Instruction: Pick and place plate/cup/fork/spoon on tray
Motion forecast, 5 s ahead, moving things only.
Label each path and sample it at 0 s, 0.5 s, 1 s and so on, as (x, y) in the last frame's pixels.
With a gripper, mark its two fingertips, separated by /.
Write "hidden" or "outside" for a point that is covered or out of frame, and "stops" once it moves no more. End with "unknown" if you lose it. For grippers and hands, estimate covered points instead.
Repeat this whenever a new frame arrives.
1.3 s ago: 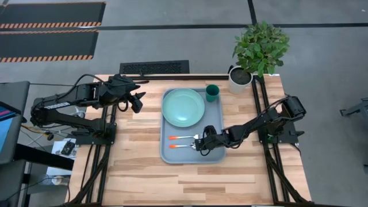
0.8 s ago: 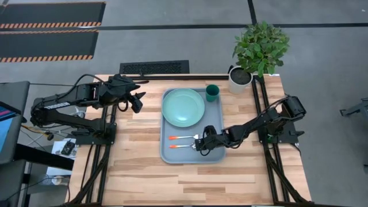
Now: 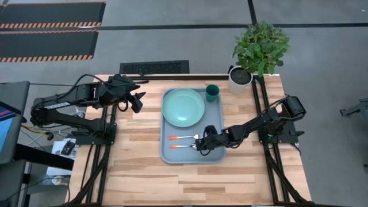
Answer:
robot's left gripper: (140, 87)/(145, 92) (140, 87)/(145, 92) (141, 85)/(146, 90) (152, 86)/(155, 93) (148, 95)/(149, 100) (145, 104)/(146, 107) (146, 107)/(147, 111) (147, 109)/(148, 113) (145, 109)/(146, 112) stops
robot's right gripper: (198, 146)/(201, 145) (199, 145)/(202, 145) (203, 129)/(205, 127) (226, 107)/(227, 103) (235, 111)/(234, 108) (232, 113)/(232, 110) stops

